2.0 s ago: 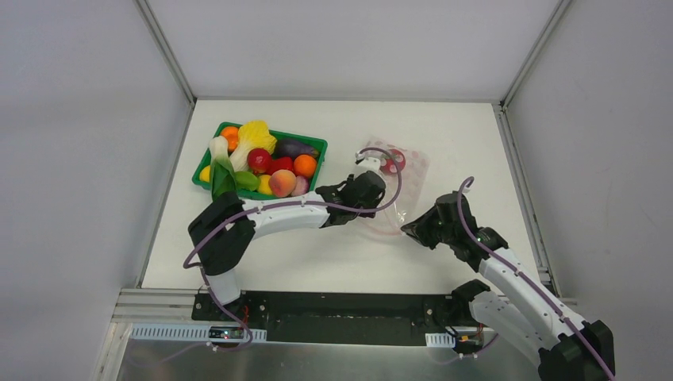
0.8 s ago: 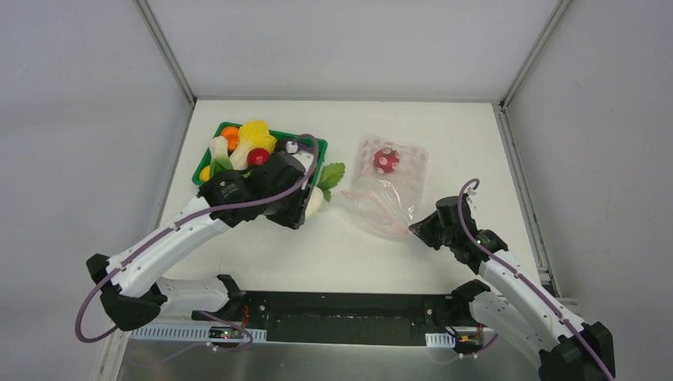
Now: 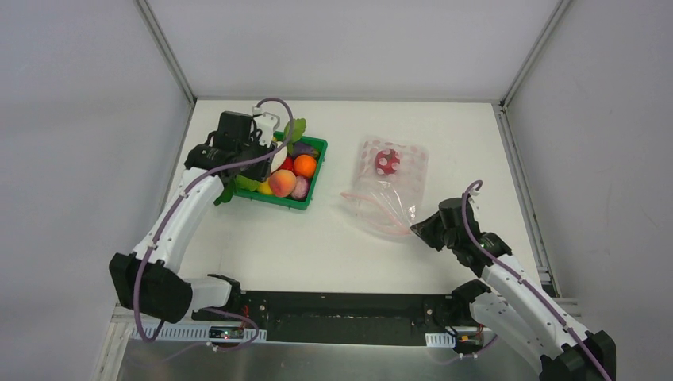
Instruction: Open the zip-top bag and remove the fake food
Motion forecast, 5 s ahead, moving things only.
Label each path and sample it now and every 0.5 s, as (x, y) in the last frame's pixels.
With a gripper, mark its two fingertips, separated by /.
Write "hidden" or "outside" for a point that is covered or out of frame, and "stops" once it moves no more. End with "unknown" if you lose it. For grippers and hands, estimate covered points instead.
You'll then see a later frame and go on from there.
clear zip-top bag with pink dots: (386, 187) (386, 187) (386, 187) (385, 189) (383, 191) (379, 195) stops
red toy tomato: (387, 161) (387, 161) (387, 161) (387, 162) (385, 165) (382, 171) stops
robot's left gripper: (259, 167)/(269, 172) (260, 168)/(268, 173) (254, 165)/(270, 174) (243, 152)/(274, 159) (282, 194)/(311, 197) (323, 223)/(341, 220) (337, 221)/(345, 219) (346, 212)/(358, 207) (336, 216)/(352, 209) (338, 217)/(354, 211) (342, 211)/(360, 207)
robot's right gripper: (414, 228)/(415, 229) (414, 229)/(415, 230) (413, 230)/(414, 232) (412, 231)/(413, 232) (405, 230)/(406, 232) (384, 240)/(385, 241) (370, 239)/(372, 240) (366, 241)/(367, 242) (372, 189)/(392, 196) (404, 160)/(424, 170) (399, 174)/(409, 180)

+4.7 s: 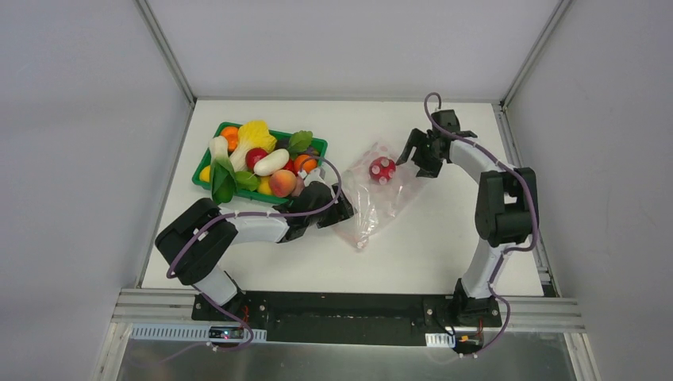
clear zip-top bag with pink dots: (375, 194) (373, 199) (377, 205) (384, 211) (391, 216) (393, 218) (393, 216) (396, 210) (397, 209) (394, 215) (392, 218)
red toy tomato: (382, 169) (383, 175) (384, 187) (388, 196) (396, 199) (400, 198) (398, 196) (392, 196) (387, 202) (385, 208) (391, 212)
robot's left gripper: (339, 215)/(355, 210) (343, 210)/(361, 206) (348, 209)/(366, 206) (349, 207)/(367, 204) (352, 208)/(369, 206) (354, 211)/(371, 210) (355, 213)/(372, 214) (355, 213)/(372, 214) (358, 213)/(375, 214) (361, 214)/(379, 216) (368, 204)/(386, 205)
robot's right gripper: (398, 163)/(417, 173) (405, 190)/(405, 190) (406, 191)/(406, 191) (412, 201)/(412, 201) (427, 194)/(447, 207) (425, 178)/(446, 191) (420, 182)/(436, 192) (425, 178)/(425, 178) (422, 176)/(422, 176) (419, 186)/(419, 186) (416, 191)/(416, 191)

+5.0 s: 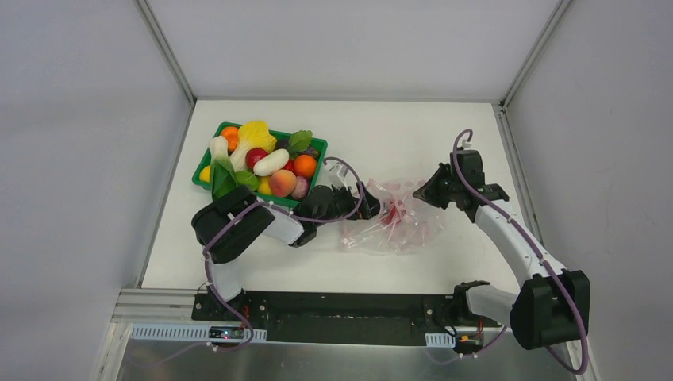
red toy tomato: (391, 213) (400, 213) (394, 210) (381, 209) (363, 209) (344, 209) (304, 186) (267, 161) (247, 153) (236, 148) (232, 139)
robot's left gripper: (369, 203)/(387, 204) (379, 205)/(397, 206) (385, 210)/(404, 211) (373, 212)/(387, 214) (353, 214)/(368, 217) (336, 222)/(351, 227) (290, 178)/(308, 179) (240, 159)/(259, 156) (222, 144)/(244, 140) (222, 151)/(249, 148) (218, 149)/(248, 145)
robot's right gripper: (415, 193)/(415, 193) (413, 206)/(413, 206) (408, 214)/(408, 214) (416, 214)/(416, 214) (429, 215)/(429, 215) (438, 214)/(438, 214) (448, 203)/(457, 210) (466, 170)/(490, 193) (475, 175)/(500, 198) (473, 180)/(498, 203) (474, 181)/(499, 203)

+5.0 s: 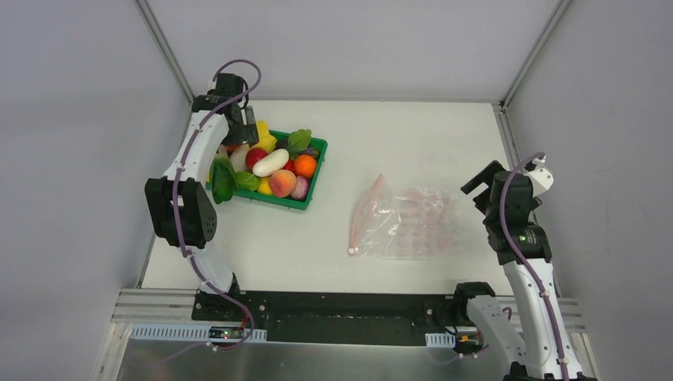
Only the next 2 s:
robot's left gripper: (218, 149)/(248, 145) (215, 146)/(246, 140) (205, 134)/(236, 123) (155, 171)/(194, 153) (133, 244)/(169, 219)
robot's right gripper: (474, 181)/(500, 203) (478, 183)/(505, 206) (486, 184)/(513, 207) (512, 180)/(541, 207) (513, 191)/(542, 216)

